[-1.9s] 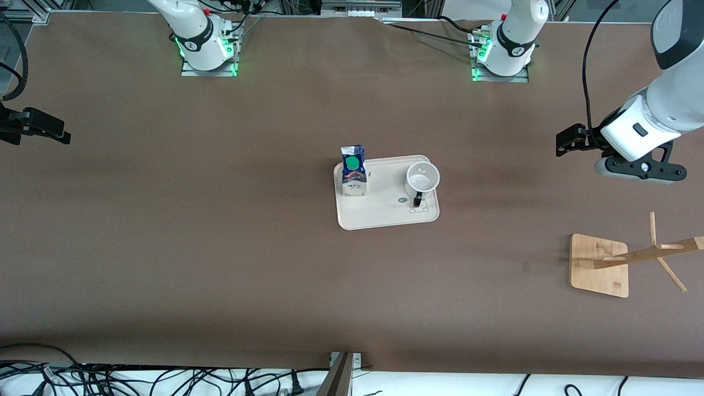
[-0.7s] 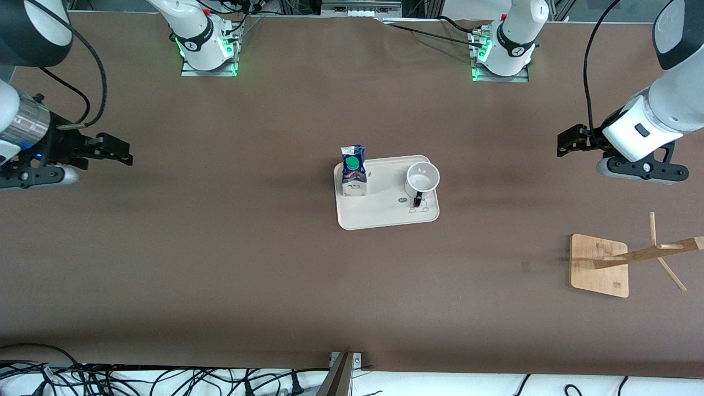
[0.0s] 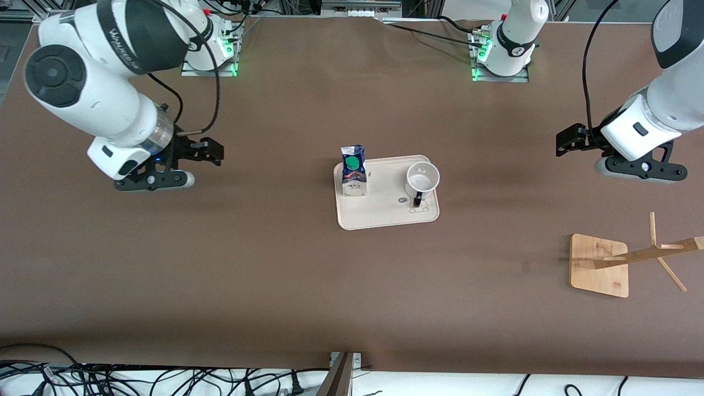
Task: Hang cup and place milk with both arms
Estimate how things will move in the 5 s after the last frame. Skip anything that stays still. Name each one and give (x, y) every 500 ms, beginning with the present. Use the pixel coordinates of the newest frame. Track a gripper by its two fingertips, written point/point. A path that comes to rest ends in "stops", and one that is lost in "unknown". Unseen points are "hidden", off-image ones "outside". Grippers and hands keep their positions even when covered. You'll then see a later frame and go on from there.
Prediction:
robot's right gripper: (177, 166)/(216, 163) (223, 166)/(261, 163) (274, 166)/(310, 164) (305, 165)/(340, 167) (318, 166)/(352, 169) (328, 164)/(361, 167) (333, 163)/(366, 166) stops

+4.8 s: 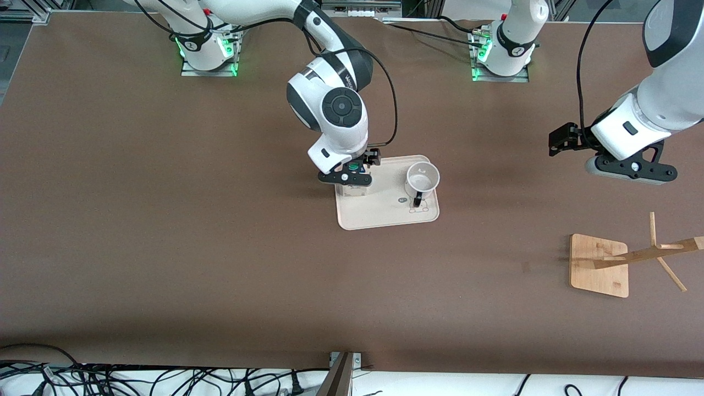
blue and white milk carton: (353, 171) (353, 171) (353, 171) (353, 171) (353, 171) (352, 172) (354, 173) (311, 175) (263, 178) (212, 181) (160, 183)
robot's left gripper: (552, 152)/(594, 159) (552, 152)/(594, 159) (552, 152)/(594, 159) (552, 152)/(594, 159) (552, 152)/(594, 159) (553, 152)/(595, 159) (553, 152)/(595, 159) (547, 145)/(589, 152) (510, 139)/(551, 151) (424, 164)/(459, 168) (391, 178)/(422, 183)
robot's right gripper: (335, 162)/(367, 165) (335, 162)/(367, 165) (335, 162)/(367, 165) (335, 162)/(366, 165) (335, 161)/(367, 166) (341, 162)/(361, 166) (343, 163)/(362, 165) (338, 154)/(359, 156) (269, 159)/(293, 161) (167, 167)/(192, 170) (126, 173)/(152, 174)

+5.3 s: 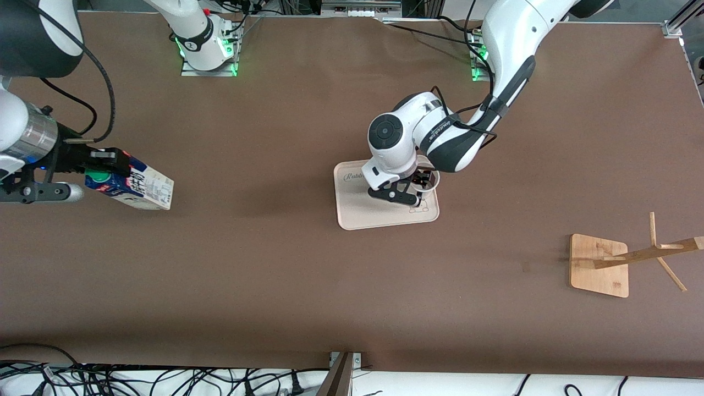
blue and white milk carton: (132, 185) (123, 178) (127, 174) (139, 178) (155, 184) (168, 180) (176, 178) (184, 175) stops
white smiley cup: (422, 180) (424, 181) (427, 182) (426, 184) (425, 185) hidden (550, 215) (603, 215) (616, 217) (635, 217) (645, 226)
robot's left gripper: (394, 180)/(423, 185) (401, 175)/(427, 180) (411, 178)/(416, 179) (407, 179)/(409, 179) (408, 187)/(410, 187) (462, 195)/(465, 194) (543, 207)/(546, 207) (593, 206)/(596, 207) (605, 210)/(607, 210) (626, 210)/(628, 210) (637, 214)/(640, 214)
robot's right gripper: (102, 173)/(128, 173) (89, 165)/(116, 164) (99, 163)/(125, 163) (112, 167)/(137, 166) (133, 173)/(155, 172) (147, 172)/(168, 171) (157, 168)/(177, 166) (163, 166)/(183, 164) (164, 166)/(184, 163) (159, 166)/(182, 162) (152, 168)/(183, 163)

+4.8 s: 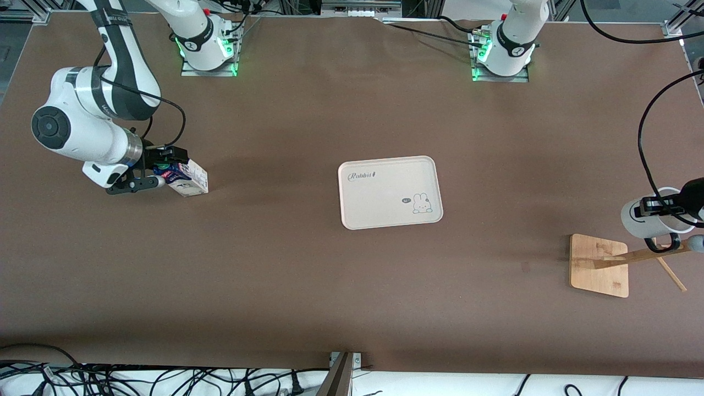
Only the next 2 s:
white smiley cup: (646, 219) (645, 242) (640, 242) (645, 258) (647, 257)
robot's left gripper: (637, 213)/(639, 213) (636, 214)/(644, 214) (589, 209)/(627, 214) (579, 197)/(621, 205) (574, 170)/(616, 176)
robot's right gripper: (154, 167)/(184, 162) (140, 171)/(172, 167) (93, 159)/(130, 156) (40, 152)/(85, 151) (18, 137)/(64, 139)

